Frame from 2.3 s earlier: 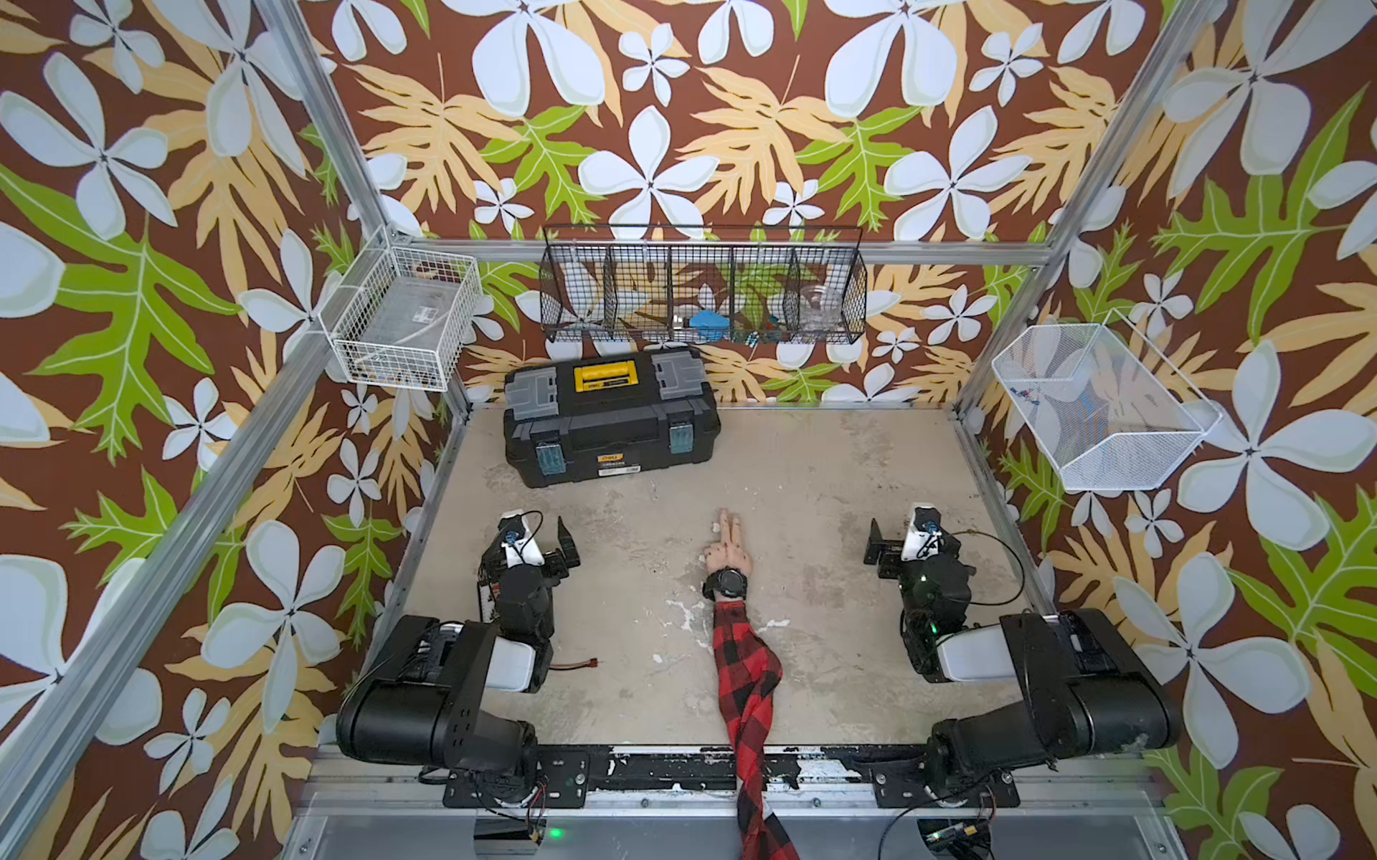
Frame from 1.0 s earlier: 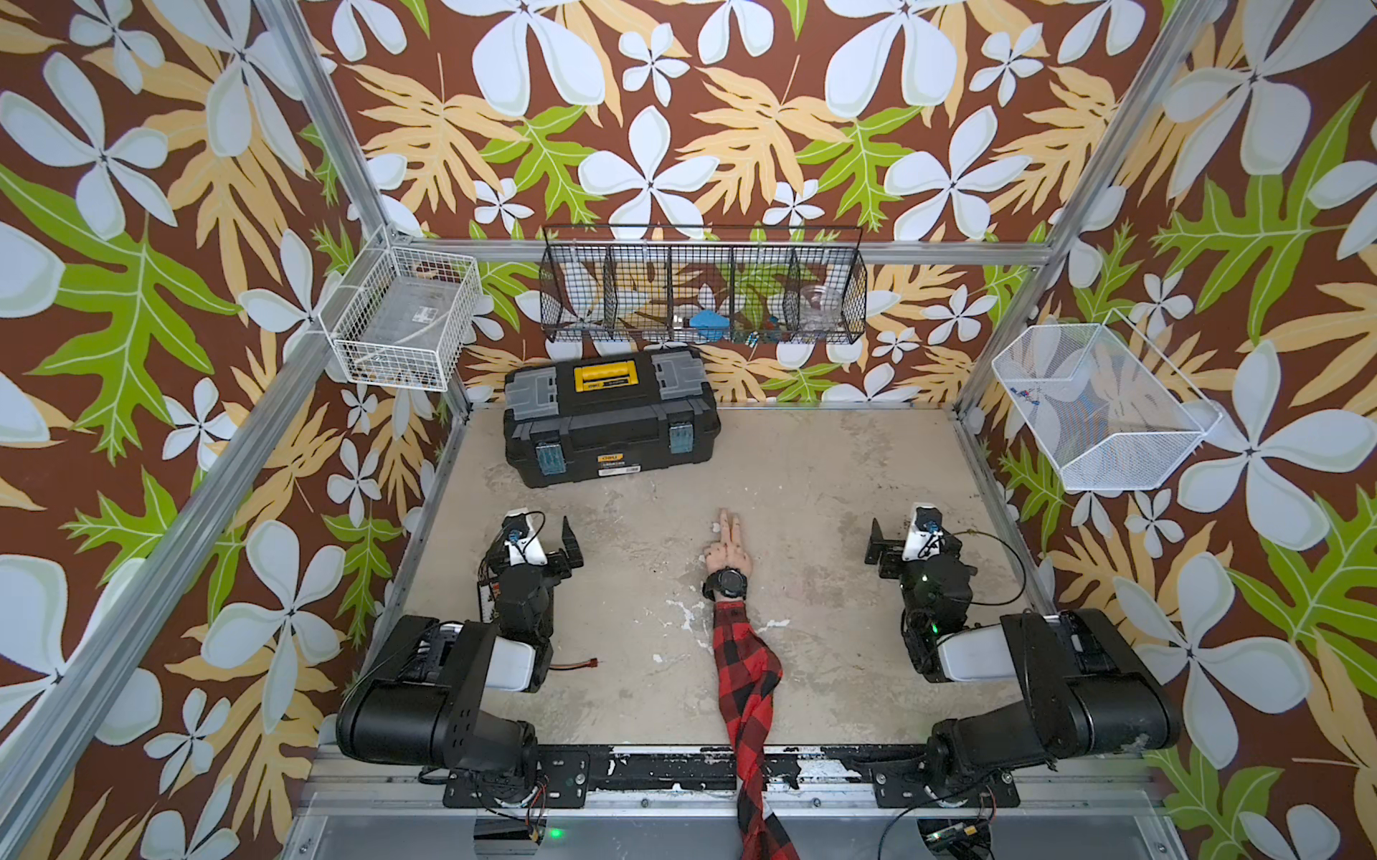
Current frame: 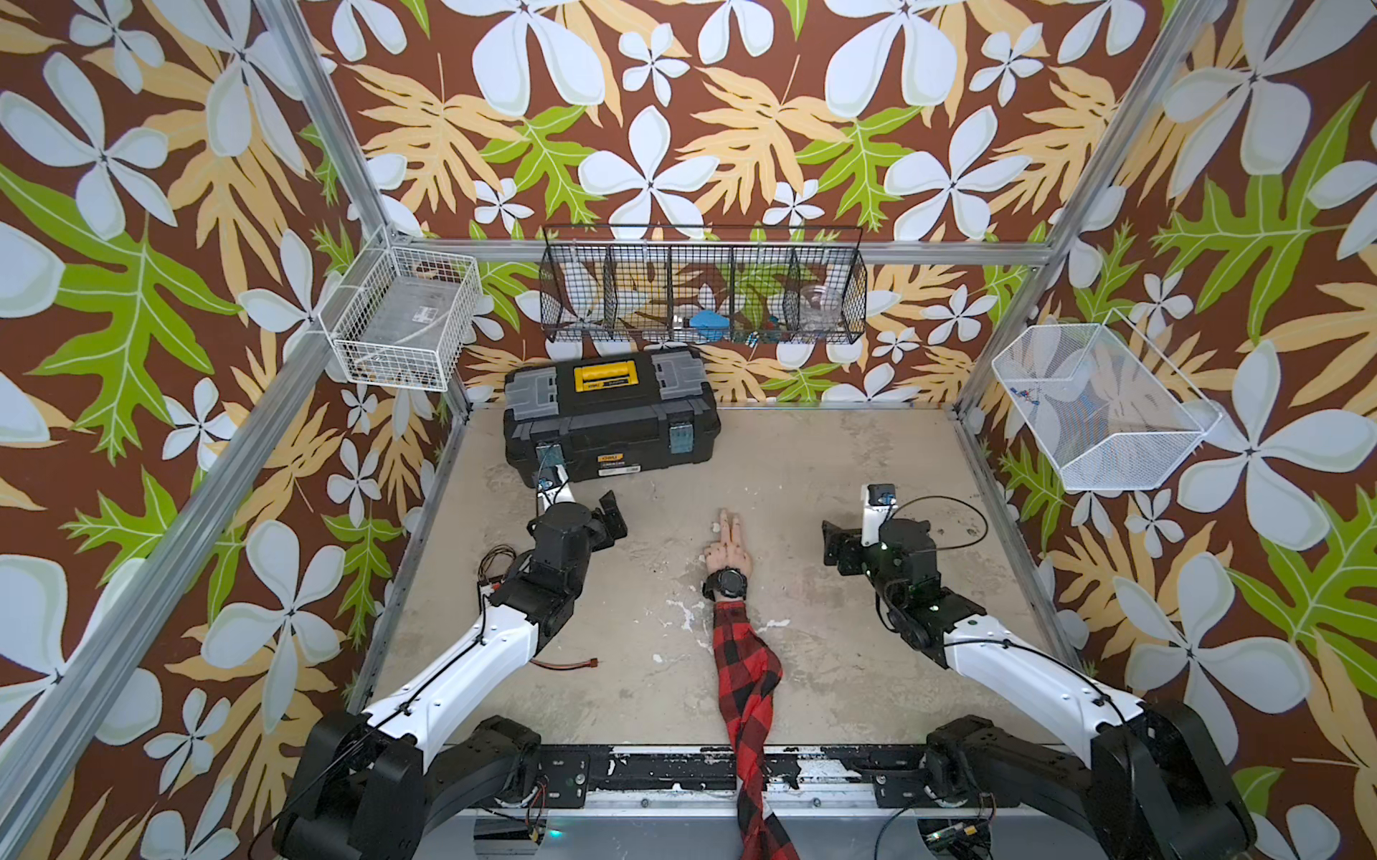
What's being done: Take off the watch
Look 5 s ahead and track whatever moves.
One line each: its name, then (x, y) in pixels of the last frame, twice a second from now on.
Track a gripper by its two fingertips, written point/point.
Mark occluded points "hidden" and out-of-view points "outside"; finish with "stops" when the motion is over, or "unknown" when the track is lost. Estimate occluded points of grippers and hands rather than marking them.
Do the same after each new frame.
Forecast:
black wristwatch: (727, 583) (727, 583) hidden hidden hidden hidden (744, 578) (750, 570) (751, 572) (753, 572) (764, 586)
mannequin arm in red plaid sleeve: (742, 675) (742, 675) (742, 675) (742, 675) (742, 675) (744, 675) (746, 671) (749, 667) (751, 666) (759, 663) (776, 670)
robot's left gripper: (563, 510)/(612, 495) (637, 556)/(685, 542) (693, 602)/(742, 592) (709, 612)/(757, 606) (718, 615)/(758, 611) (724, 614)/(748, 613) (734, 602)/(756, 603) (748, 593)/(766, 596) (754, 595)/(771, 598) (751, 591)/(768, 594) (722, 585)/(751, 587)
robot's right gripper: (825, 523)/(872, 521) (808, 542)/(855, 539) (811, 549)/(858, 546) (811, 550)/(859, 547) (810, 550)/(857, 547) (808, 543)/(854, 540) (789, 540)/(829, 537) (766, 549)/(789, 553) (747, 543)/(760, 551) (748, 543)/(754, 546) (763, 551)/(777, 552)

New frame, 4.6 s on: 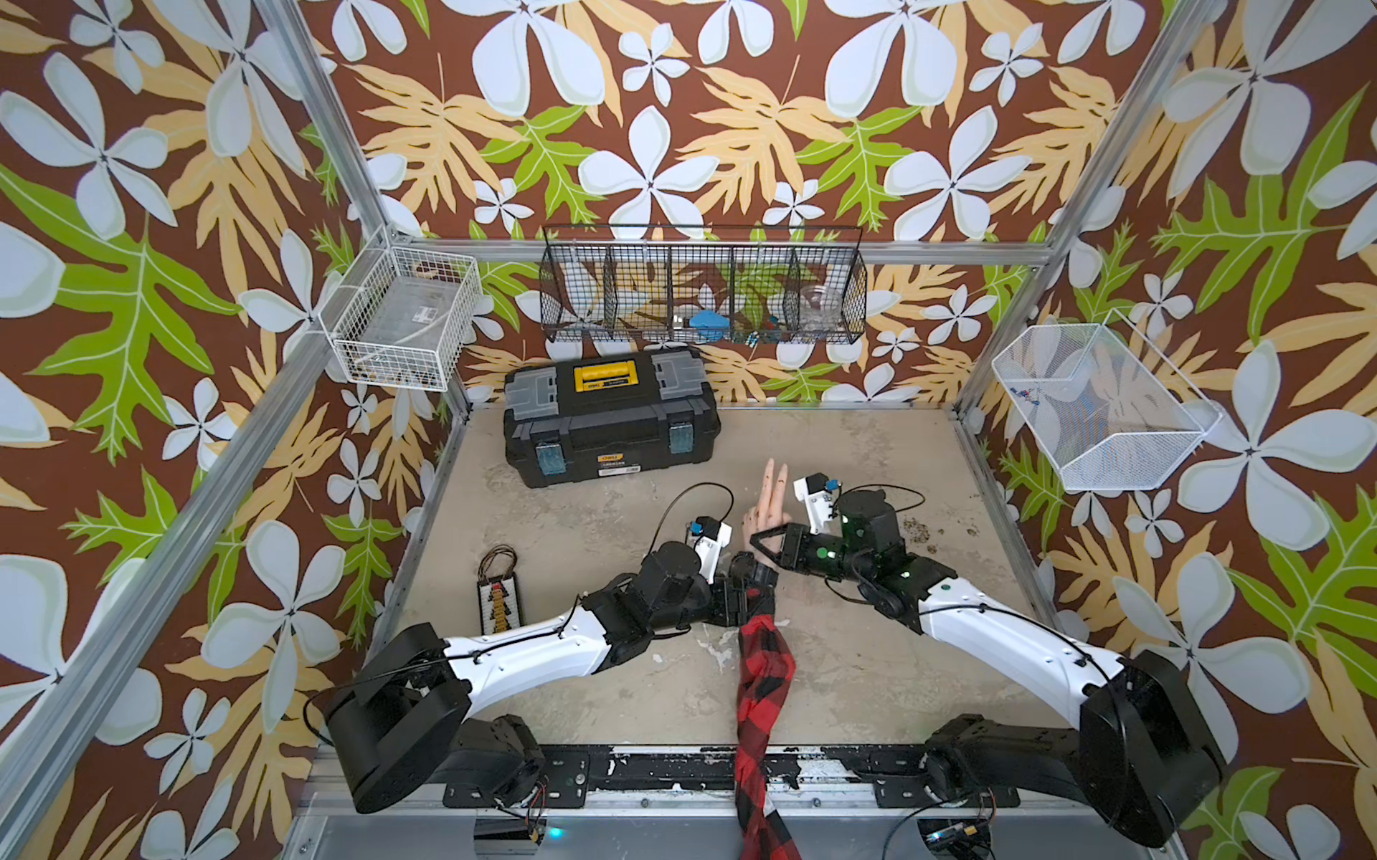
black wristwatch: (753, 572) (768, 591) (757, 606) (734, 602) (721, 601) stops
mannequin arm in red plaid sleeve: (762, 662) (781, 673) (777, 688) (747, 688) (729, 688) stops
robot's left gripper: (744, 589)/(770, 592) (709, 584)/(739, 585) (680, 582)/(713, 582) (678, 580)/(711, 581) (711, 565)/(738, 569) (690, 601)/(713, 599) stops
robot's right gripper: (752, 539)/(760, 542) (761, 558)/(775, 558) (746, 572)/(761, 567) (711, 574)/(747, 564) (724, 559)/(759, 557) (740, 608)/(772, 604) (724, 592)/(746, 589) (726, 596)/(741, 594) stops

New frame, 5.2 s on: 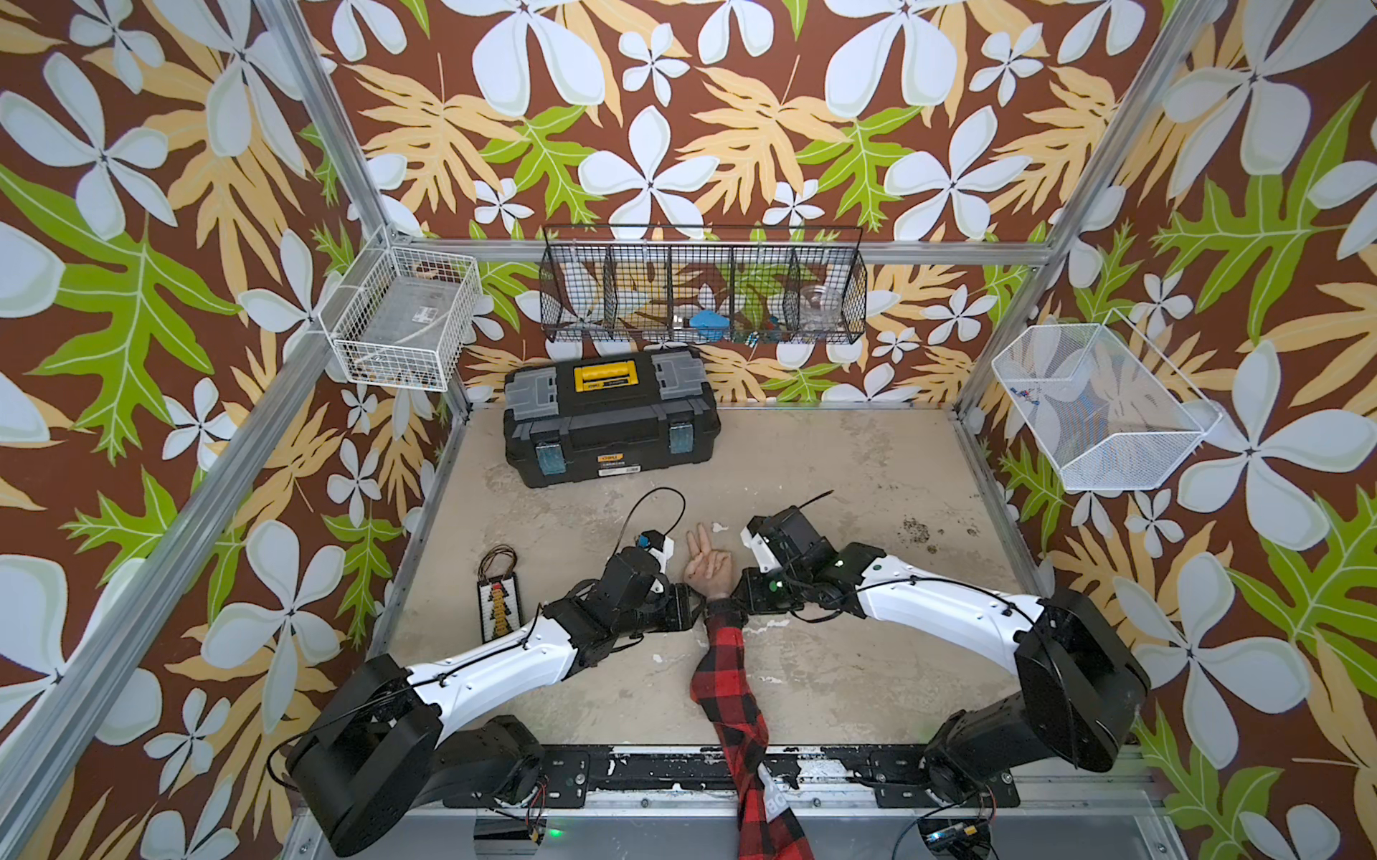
robot's left gripper: (686, 604)/(706, 602) (694, 582)/(716, 587) (699, 573)/(714, 599) (718, 584)/(725, 611) (721, 596)/(725, 615) (724, 602)/(726, 610) (723, 605)/(724, 611) (723, 604)/(725, 611) (724, 594)/(727, 610) (722, 603)/(725, 618) (722, 606)/(724, 614)
robot's right gripper: (730, 602)/(739, 601) (733, 601)/(736, 601) (731, 598)/(742, 598) (751, 586)/(763, 587) (753, 580)/(765, 581) (748, 590)/(764, 591) (736, 604)/(757, 605) (735, 606)/(756, 608) (741, 606)/(763, 607) (736, 606)/(758, 608) (730, 607)/(753, 610)

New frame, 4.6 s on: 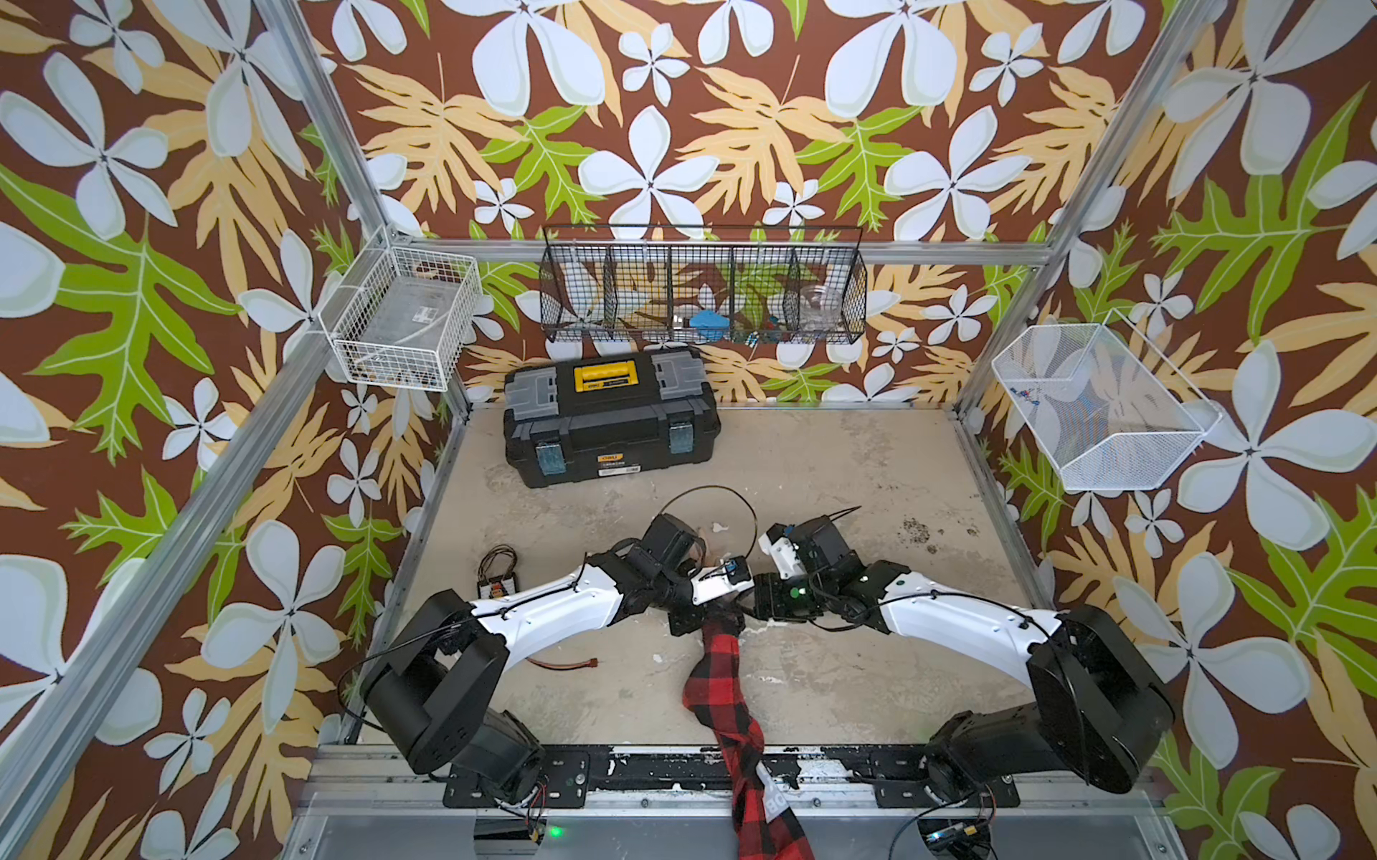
robot's left gripper: (723, 604)/(725, 616) (721, 606)/(723, 615) (722, 603)/(724, 611) (715, 559)/(733, 590) (728, 558)/(761, 571) (720, 590)/(761, 607) (707, 598)/(734, 608) (699, 602)/(730, 612) (683, 600)/(708, 606) (709, 594)/(710, 595) (736, 586)/(737, 587)
robot's right gripper: (733, 605)/(756, 608) (731, 606)/(754, 609) (741, 608)/(765, 610) (747, 598)/(770, 600) (771, 592)/(795, 595) (790, 596)/(815, 600) (786, 590)/(810, 594) stops

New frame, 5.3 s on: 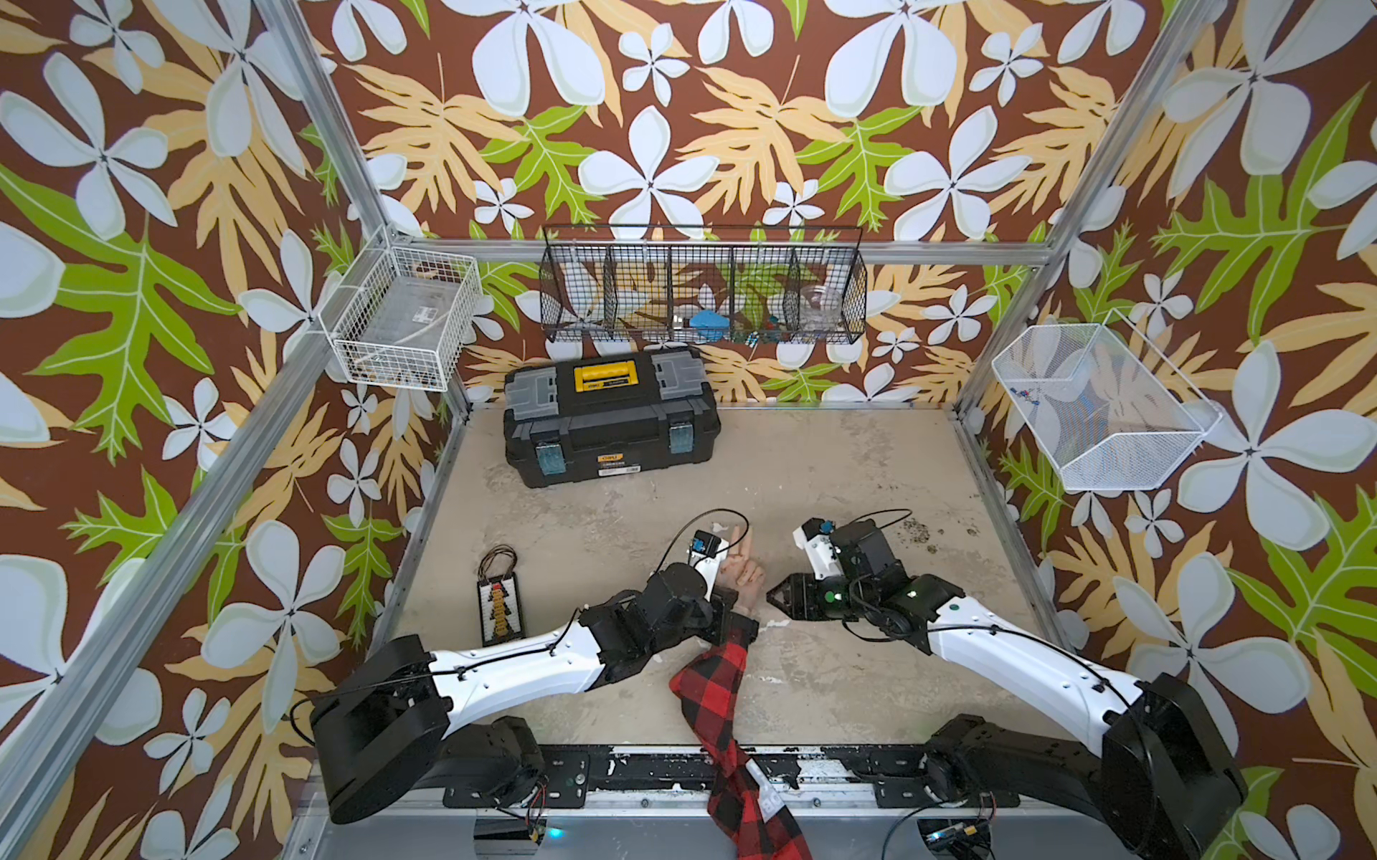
robot's left gripper: (735, 595)/(737, 595) (727, 600)/(729, 600) (725, 600)/(726, 601) (710, 602)/(711, 603) (695, 611)/(696, 612) (698, 612)/(699, 612) stops
robot's right gripper: (767, 597)/(784, 598) (738, 608)/(744, 609) (726, 620)/(731, 621) (726, 623)/(729, 624) (729, 624)/(731, 624) (729, 623)/(731, 624) (731, 621)/(734, 622) (726, 618)/(737, 620) stops

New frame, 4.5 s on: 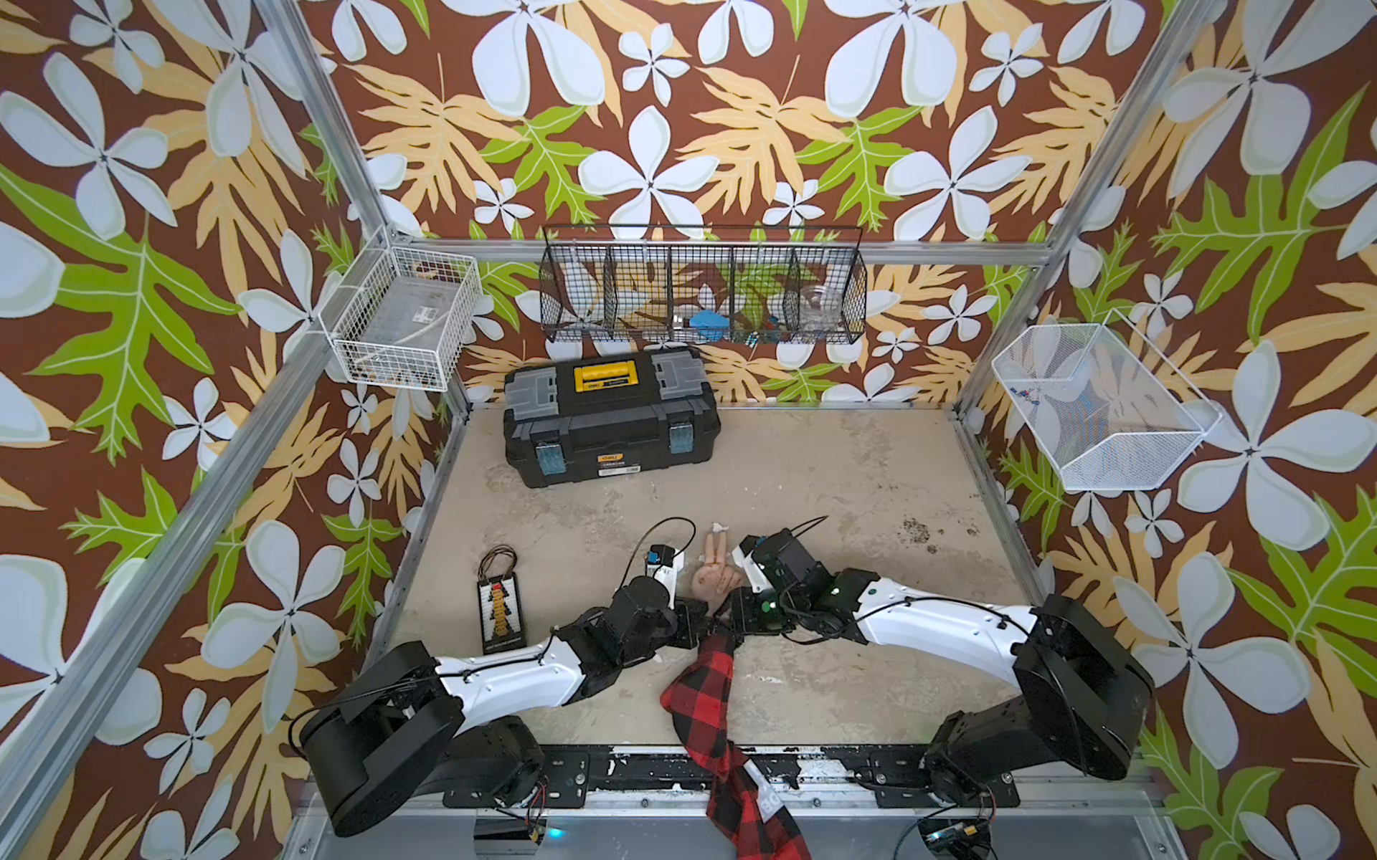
robot's left gripper: (706, 608)/(707, 608) (706, 607)/(707, 607) (705, 609)/(706, 609) (704, 608)/(706, 609) (704, 608)/(705, 608) (692, 586)/(717, 588) (672, 600)/(694, 602) (672, 622)/(692, 626) (677, 633)/(699, 640) (671, 631)/(699, 643) (686, 624)/(713, 639)

